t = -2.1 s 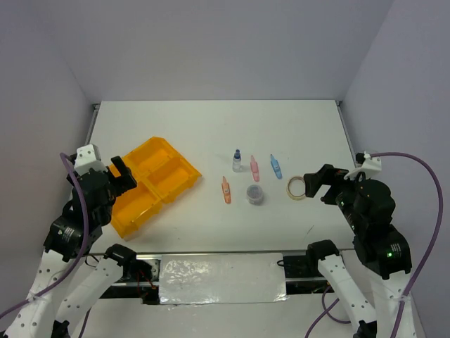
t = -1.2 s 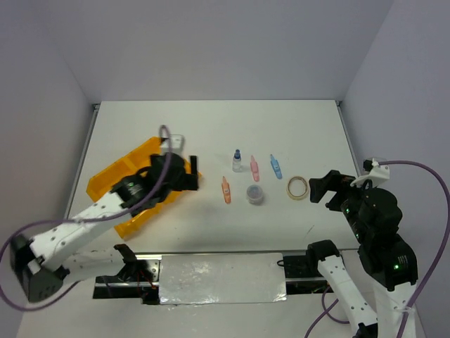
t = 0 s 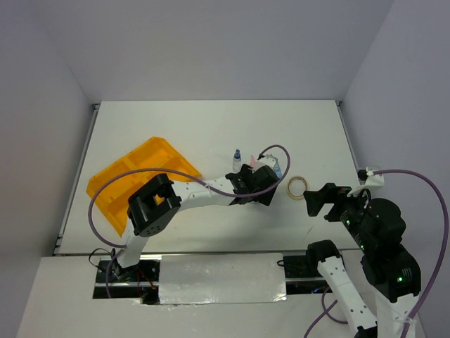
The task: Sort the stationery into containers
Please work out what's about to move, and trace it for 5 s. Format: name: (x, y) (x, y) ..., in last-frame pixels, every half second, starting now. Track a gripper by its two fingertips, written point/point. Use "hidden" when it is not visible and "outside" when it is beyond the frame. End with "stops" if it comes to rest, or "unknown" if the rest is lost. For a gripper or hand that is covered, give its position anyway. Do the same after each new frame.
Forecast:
small round clear jar: hidden hidden hidden (142, 141) (147, 152) (150, 157) hidden (150, 158) stops
robot's left gripper: (246, 186)/(266, 195) (243, 189)/(258, 196) (158, 127)/(177, 121) (131, 139)/(147, 132) (136, 154)/(151, 147) (136, 150)/(157, 140) (196, 136)/(220, 140) (238, 147)/(254, 153) (233, 146)/(251, 152) (229, 149)/(244, 154) (232, 152)/(238, 154)
robot's right gripper: (306, 191)/(332, 191) (305, 191)/(331, 191) (304, 192)/(330, 191) (302, 193)/(328, 192) (300, 193)/(326, 191) (299, 192)/(325, 191) (294, 194)/(318, 192) (293, 195)/(317, 192) (291, 196)/(315, 193) (290, 196)/(313, 193) (288, 194)/(311, 191)

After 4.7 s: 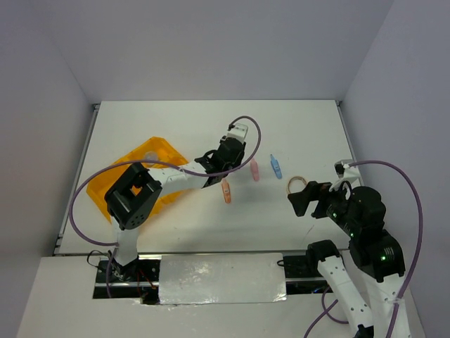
clear bottle with blue cap: hidden (231, 168) (239, 200) (236, 207) (234, 207) (234, 201) (222, 191) (187, 169) (169, 165) (172, 172) (173, 174)
robot's left gripper: (230, 152)/(239, 155) (230, 157)/(236, 160) (239, 189)/(241, 193) (237, 198)/(238, 203) (237, 189)/(239, 204) (237, 191)/(240, 199) (238, 189)/(240, 194) (174, 151)/(183, 150) (168, 161)/(177, 164) (167, 163)/(176, 166) (155, 157)/(179, 164)
robot's right gripper: (289, 194)/(312, 192) (282, 193)/(303, 188) (251, 206)/(258, 189) (240, 224)/(238, 204) (229, 223)/(228, 215) (228, 214)/(229, 206) (226, 211)/(228, 199) (242, 194)/(258, 184) (250, 202)/(267, 190) (257, 203)/(274, 191) (268, 183)/(291, 185)

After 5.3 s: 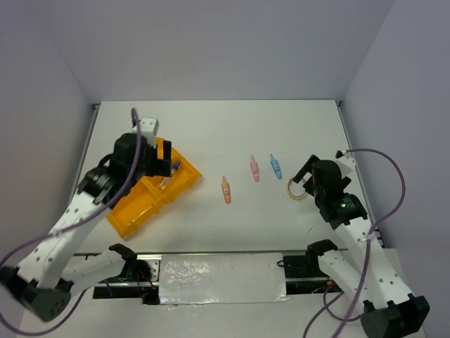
beige tape roll: (297, 187) (297, 187) (294, 185) (286, 180) (261, 175) (252, 177) (169, 148) (115, 165) (108, 176) (108, 179) (108, 182)
robot's left gripper: (144, 157)/(170, 161) (142, 166)/(167, 169) (144, 166)/(170, 170) (175, 168)/(197, 171) (231, 172)/(250, 178) (246, 178)/(250, 179) (161, 146)/(166, 144) (103, 164)/(108, 161) (101, 175)/(106, 172) (97, 176)/(114, 167) (101, 159)/(124, 146)
robot's right gripper: (300, 174)/(321, 187) (302, 182)/(318, 194) (302, 193)/(305, 195) (298, 187)/(299, 187) (269, 177)/(270, 178) (259, 181)/(260, 181) (258, 176)/(279, 177) (258, 184)/(279, 182) (261, 187)/(281, 183) (258, 188)/(278, 183) (255, 189)/(275, 184)

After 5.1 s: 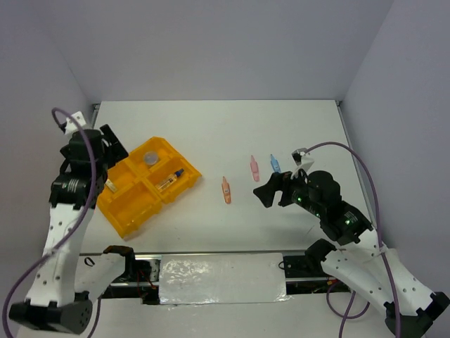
orange highlighter: (226, 190) (226, 190) (226, 190) (226, 190) (226, 190) (225, 189) (223, 184) (221, 182) (218, 184) (215, 186) (211, 183)
robot's left gripper: (93, 159)/(118, 145) (94, 173)/(113, 163) (114, 173)/(121, 169) (126, 173)/(149, 169) (126, 174)/(149, 170) (128, 173)/(151, 169) (160, 170)/(178, 167) (208, 179)/(223, 179) (212, 174)/(221, 174) (213, 169)/(215, 169) (211, 169)/(214, 169)
robot's right gripper: (254, 190)/(274, 184) (253, 192)/(271, 186) (255, 190)/(272, 185) (235, 198)/(253, 194) (223, 199)/(238, 194) (225, 195)/(228, 194) (222, 193)/(228, 191) (221, 194)/(227, 191) (218, 194)/(223, 191) (215, 196)/(221, 193) (215, 198)/(220, 194)

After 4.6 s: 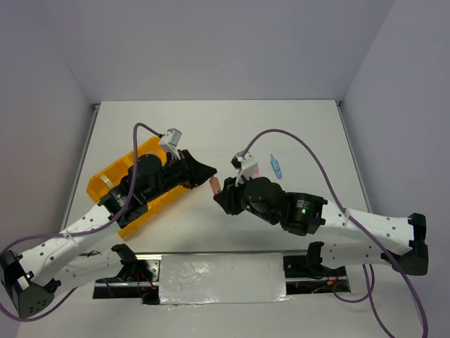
orange highlighter: (215, 186) (210, 182) (205, 179) (210, 186) (210, 187) (210, 187) (208, 190) (213, 187) (218, 184) (210, 182) (204, 183)
robot's left gripper: (213, 169)/(215, 169) (210, 169)/(213, 169) (201, 159)/(203, 159) (202, 166)/(204, 166) (205, 170)/(206, 170) (207, 172)/(208, 173) (208, 172)/(209, 173) (197, 172)/(206, 171) (204, 193)/(212, 187) (212, 197)/(217, 186) (207, 192)/(210, 181)
robot's right gripper: (215, 196)/(221, 193) (214, 198)/(219, 195) (207, 207)/(221, 196) (218, 200)/(230, 192) (210, 201)/(221, 199) (208, 194)/(217, 193) (207, 193)/(210, 192) (209, 192)/(212, 192) (217, 189)/(221, 190) (209, 188)/(212, 189) (203, 188)/(206, 188)

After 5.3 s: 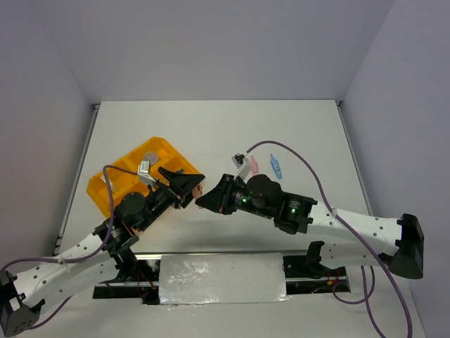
orange highlighter: (198, 194) (197, 194) (196, 196) (197, 196) (197, 195) (196, 192) (193, 186) (179, 184) (165, 193) (137, 193) (139, 198)
robot's left gripper: (200, 186)/(203, 175) (195, 184)/(198, 175) (191, 178)/(194, 172) (193, 175)/(193, 173) (193, 174)/(194, 173) (195, 175)/(195, 174) (194, 176)/(194, 175) (182, 175)/(182, 175) (159, 182)/(163, 180) (128, 183)/(132, 180) (129, 192)/(133, 189)
robot's right gripper: (197, 200)/(200, 200) (198, 200)/(200, 200) (196, 205)/(199, 204) (197, 205)/(200, 205) (197, 204)/(200, 204) (196, 199)/(199, 199) (193, 191)/(196, 190) (182, 190)/(184, 189) (189, 175)/(199, 169) (213, 174)/(225, 171) (224, 179)/(236, 175)

